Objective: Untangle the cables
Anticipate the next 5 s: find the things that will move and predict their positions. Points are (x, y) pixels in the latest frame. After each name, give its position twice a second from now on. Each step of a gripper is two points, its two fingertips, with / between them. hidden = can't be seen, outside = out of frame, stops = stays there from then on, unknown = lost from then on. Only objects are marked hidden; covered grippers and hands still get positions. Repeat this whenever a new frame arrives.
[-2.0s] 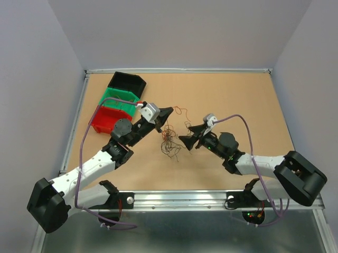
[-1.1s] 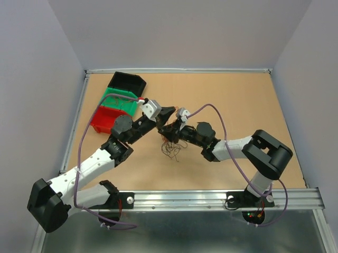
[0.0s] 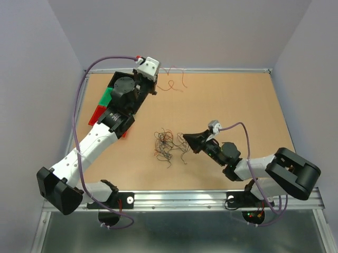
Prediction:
thin orange cable: (171, 81) (137, 94) (123, 102) (119, 100) stops
thin brown cable: (178, 145) (183, 145) (183, 147) (183, 147) (183, 147) (183, 147) (194, 152) (196, 148) (196, 148) (196, 148) (194, 141)
robot's left gripper: (157, 69)/(157, 69) (127, 84)/(127, 84) (116, 94)/(116, 94) (105, 92)/(105, 92) (111, 93)/(111, 93) (112, 101)/(117, 102) (112, 85)/(129, 90) (174, 97)/(184, 114) (194, 125)/(198, 141) (193, 131)/(197, 145) (193, 138)/(193, 138)
robot's right gripper: (183, 134)/(184, 134) (187, 134)/(187, 134) (185, 137)/(186, 137) (185, 138)/(185, 137) (185, 138)/(185, 137) (185, 138)/(185, 138) (184, 138)/(186, 137) (197, 132)/(210, 129) (228, 129)/(240, 133) (222, 132)/(237, 136) (225, 131)/(238, 134)

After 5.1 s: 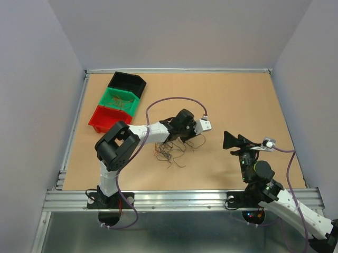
thin brown cable: (193, 139) (154, 95) (147, 103) (147, 106) (143, 107) (131, 103) (120, 99) (123, 102) (105, 99) (112, 101) (112, 101)
thin brown cable: (169, 150) (165, 146) (151, 137) (151, 138) (155, 144) (172, 148) (189, 152) (194, 146) (174, 132) (171, 130) (171, 130)
thin orange cable: (164, 142) (159, 139) (145, 132) (146, 136) (151, 144) (169, 148) (186, 152) (194, 144) (168, 133) stops
thin black cable: (165, 147) (162, 144) (149, 137) (150, 138) (154, 143) (172, 147) (189, 151) (194, 147) (174, 134) (171, 132) (171, 132)
robot's left gripper: (192, 135)/(192, 135) (152, 89)/(152, 89) (143, 93)/(143, 93) (143, 98)/(143, 98) (140, 100)/(140, 100) (114, 93)/(114, 93) (100, 91)/(100, 91) (103, 92)/(103, 92) (93, 90)/(93, 90) (106, 88)/(106, 88) (107, 90)/(107, 90)
robot's right gripper: (225, 131)/(238, 134) (224, 131)/(237, 134) (204, 138)/(217, 134) (156, 138)/(164, 126) (131, 132)/(134, 124) (152, 142)/(154, 140) (185, 132)/(186, 131) (202, 128)/(206, 127) (212, 127)/(225, 128) (173, 142)/(184, 131) (138, 139)/(144, 123)

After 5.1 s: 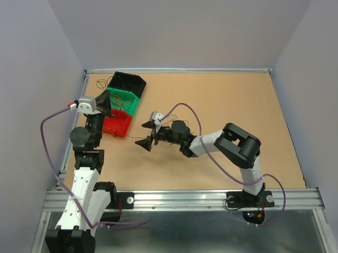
thin brown cable: (112, 101) (110, 102) (107, 104) (105, 101) (98, 96) (113, 105) (114, 112) (114, 118) (112, 121) stops
thin brown cable: (171, 130) (171, 131) (170, 134) (183, 132) (218, 118) (218, 144) (216, 146) (213, 147) (213, 147) (211, 148) (210, 149)
thin orange cable: (166, 133) (167, 134) (171, 138) (188, 144) (220, 151) stops
thin black cable: (171, 132) (171, 133) (170, 136) (181, 143) (211, 150) (218, 152) stops
robot's left gripper: (107, 90)/(107, 90) (106, 91)/(106, 91) (89, 96)/(93, 95) (92, 95)/(92, 95) (93, 95)/(93, 95) (112, 94)/(112, 94) (114, 104)/(114, 104) (105, 108)/(105, 108) (106, 114)/(106, 114) (111, 118)/(111, 118) (114, 118)/(116, 122)
robot's right gripper: (135, 142)/(141, 126) (137, 141)/(137, 141) (160, 149)/(160, 149) (192, 136)/(192, 136) (228, 126)/(228, 126) (217, 133)/(217, 133) (214, 133)/(214, 133) (213, 134)/(213, 134) (212, 134)/(212, 134) (210, 135)/(210, 135) (208, 136)/(208, 136)

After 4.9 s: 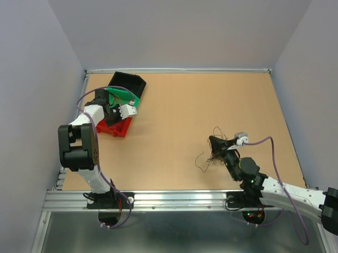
thin brown cable: (210, 149) (209, 150) (199, 154) (193, 158) (190, 160) (188, 156) (186, 129) (182, 94) (168, 84) (132, 97) (121, 106)
thin orange cable: (219, 153) (219, 152) (223, 150) (223, 149) (221, 149) (220, 149) (201, 146) (177, 141) (189, 142) (194, 142) (194, 143)
thin black cable: (218, 151) (219, 150) (221, 148) (221, 147) (220, 146) (220, 146) (197, 141) (169, 134) (188, 137) (196, 137) (197, 137)
robot's left gripper: (116, 120)/(117, 123) (107, 102)/(113, 115) (146, 101)/(152, 120) (188, 123)/(188, 139) (190, 138)/(189, 147) (190, 143)/(190, 143) (183, 117)/(183, 117) (160, 56)/(160, 56) (142, 58)/(142, 58) (117, 83)/(117, 83) (108, 98)/(108, 98)
robot's right gripper: (209, 136)/(209, 136) (206, 138)/(206, 138) (195, 143)/(195, 143) (187, 149)/(187, 149) (183, 151)/(183, 151) (181, 151)/(185, 147) (186, 146)/(190, 143) (181, 142)/(181, 142) (201, 136)/(201, 136) (208, 135)/(208, 135) (208, 136)/(208, 136)

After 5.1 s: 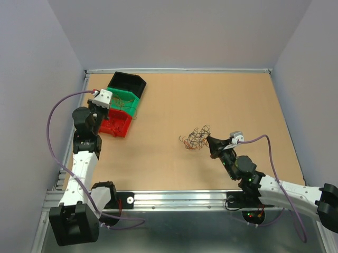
thin brown cable: (120, 108) (112, 116) (108, 118) (107, 118) (109, 120) stops
thin orange cable: (194, 143) (194, 143) (193, 143) (192, 143) (191, 144) (191, 144) (191, 144) (192, 145) (189, 147) (185, 149) (184, 150)
thin black cable: (196, 138) (196, 138) (195, 138) (195, 139) (193, 139) (193, 139) (193, 139) (190, 141) (186, 143) (183, 145) (182, 146)
robot's left gripper: (105, 99)/(105, 99) (95, 108)/(95, 108) (83, 105)/(83, 105) (90, 107)/(90, 107) (101, 115)/(101, 115) (108, 114)/(110, 118) (105, 109)/(105, 109) (102, 106)/(106, 112) (162, 107)/(164, 119) (190, 131)/(189, 141) (190, 141)/(189, 141)
robot's right gripper: (207, 136)/(207, 136) (207, 137)/(207, 137) (206, 138)/(206, 138) (204, 139)/(204, 139) (203, 140)/(203, 140) (203, 140)/(203, 140) (203, 140)/(203, 140) (202, 141)/(202, 141) (191, 146)/(191, 146) stops

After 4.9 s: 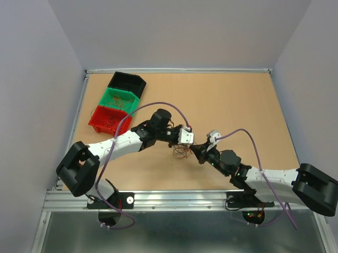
thin orange cable: (184, 150) (184, 150) (184, 150) (183, 150) (182, 149) (176, 148) (172, 135) (205, 125) (198, 135) (181, 146) (178, 145)
thin black cable: (182, 146) (183, 145) (183, 145) (182, 145) (182, 145) (177, 142) (156, 116) (139, 119) (148, 118) (157, 118) (158, 121)
robot's left gripper: (190, 141)/(190, 141) (185, 129)/(185, 139) (188, 133)/(187, 145) (187, 143)/(187, 144) (187, 143)/(187, 143) (183, 136)/(183, 136) (137, 92)/(137, 92) (118, 88)/(118, 88) (139, 92)/(139, 92) (158, 102)/(158, 102) (159, 106)/(159, 106)
robot's right gripper: (190, 146)/(190, 146) (190, 145)/(190, 145) (190, 146)/(190, 146) (190, 146)/(190, 146) (182, 148)/(190, 141) (177, 146)/(179, 144) (188, 136)/(188, 136) (222, 125)/(222, 125) (203, 137)/(211, 134) (171, 149)/(183, 136) (151, 135)/(160, 124)

